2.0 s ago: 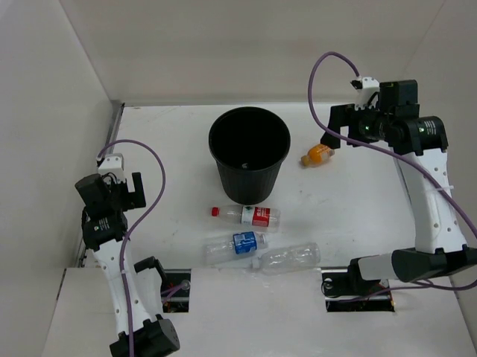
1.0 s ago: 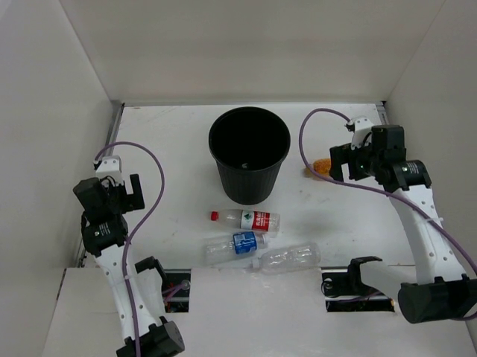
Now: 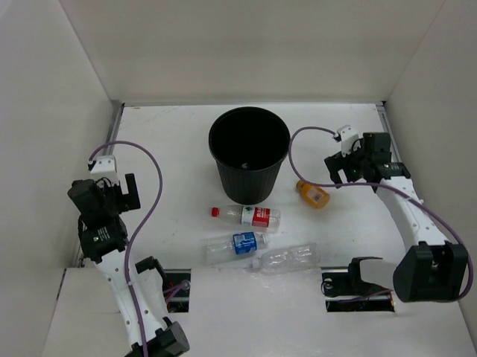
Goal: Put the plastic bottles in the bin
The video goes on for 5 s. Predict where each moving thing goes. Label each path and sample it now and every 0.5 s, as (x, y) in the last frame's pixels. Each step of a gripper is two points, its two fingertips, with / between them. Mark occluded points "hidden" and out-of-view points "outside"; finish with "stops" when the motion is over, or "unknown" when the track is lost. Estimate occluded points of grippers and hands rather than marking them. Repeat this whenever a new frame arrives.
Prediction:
orange bottle: (314, 194) (310, 197) (309, 197) (312, 195) (314, 191) (318, 156) (291, 121) (254, 149) (237, 165) (242, 167) hidden
robot's left gripper: (97, 196)/(130, 192) (99, 197)/(131, 193) (101, 197)/(132, 194) (101, 199)/(133, 196) (100, 200)/(132, 198) (100, 201)/(133, 199) (102, 201)/(134, 199) (113, 199)/(144, 199) (161, 185)/(183, 203) (213, 216)/(210, 245) (221, 198)/(217, 224)
robot's right gripper: (331, 177)/(353, 165) (319, 180)/(341, 172) (306, 205)/(326, 196) (303, 203)/(321, 194) (306, 200)/(320, 193) (314, 164)/(331, 154) (280, 131)/(295, 117) (246, 148)/(264, 130) (334, 95)/(365, 83) (393, 132)/(433, 130) (383, 159)/(425, 158)

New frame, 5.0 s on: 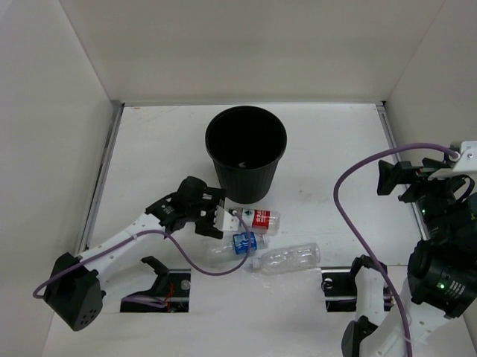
red-label bottle: (247, 218) (248, 218) (252, 219) (261, 214) (291, 185) (284, 129) (265, 132) (254, 148) (252, 151) (254, 147) (257, 144)
clear unlabelled bottle: (288, 258) (288, 258) (288, 258) (288, 258) (288, 258) (288, 258) (288, 258) (288, 258) (288, 258) (287, 258) (273, 243)
robot's left gripper: (221, 198)/(217, 224) (225, 208)/(221, 226) (229, 211)/(225, 224) (234, 208)/(232, 216) (265, 202)/(264, 212) (249, 123)/(252, 134) (238, 123)/(246, 150) (155, 47)/(188, 70) (16, 74)/(70, 73) (19, 88)/(70, 89) (18, 89)/(68, 90)
robot's right gripper: (383, 159)/(425, 158) (385, 162)/(430, 161) (382, 163)/(426, 160) (376, 162)/(415, 160) (376, 149)/(410, 149) (374, 149)/(407, 149) (374, 148)/(408, 147) (322, 193)/(341, 167) (297, 260)/(294, 231) (292, 268)/(286, 241) (279, 254)/(277, 246)

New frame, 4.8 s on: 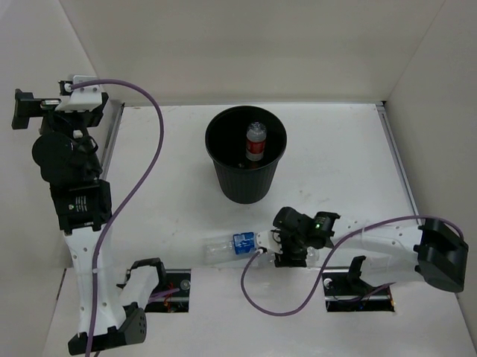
red-label bottle: (255, 143) (259, 146) (262, 150) (261, 150) (258, 162) (258, 164) (258, 164) (258, 164) (258, 164) (255, 162) (252, 160)
blue-label bottle: (235, 245) (235, 244) (237, 245) (237, 245) (237, 245) (237, 245) (237, 246) (238, 247) (261, 237) (257, 182) (253, 127)
clear unlabelled bottle: (286, 258) (256, 225) (238, 138) (240, 145) (242, 150) (242, 152) (242, 152) (242, 152) (242, 152) (240, 150) (238, 148)
robot's left gripper: (20, 88)/(71, 89) (22, 95)/(69, 96) (58, 121)/(98, 124) (92, 133)/(129, 143) (181, 168)/(199, 195) (227, 212)/(234, 240) (238, 224)/(248, 250) (239, 235)/(249, 259) (275, 228)/(281, 241) (346, 166)/(355, 182) (269, 90)/(281, 102)
robot's right gripper: (289, 266)/(285, 248) (260, 250)/(256, 232) (236, 145)/(243, 127) (222, 140)/(237, 116) (352, 62)/(393, 46) (413, 89)/(466, 84) (435, 99)/outside (456, 97)/outside (434, 89)/outside (426, 76)/(472, 77) (432, 76)/outside

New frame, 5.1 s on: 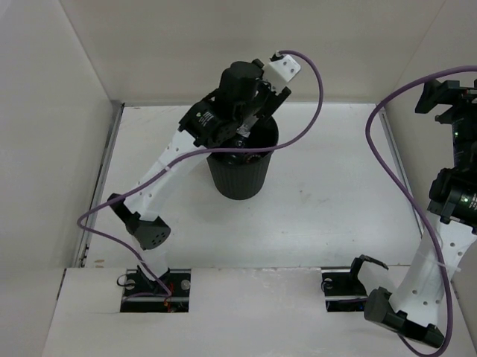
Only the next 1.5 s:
blue-label bottle: (252, 115) (238, 140) (229, 145) (229, 145)
robot's left gripper: (262, 87)/(274, 99) (239, 107)/(261, 130) (138, 69)/(172, 79) (59, 131)/(97, 126)
robot's right gripper: (432, 76)/outside (427, 71)/(475, 73) (357, 103)/(390, 97) (343, 125)/(371, 123)

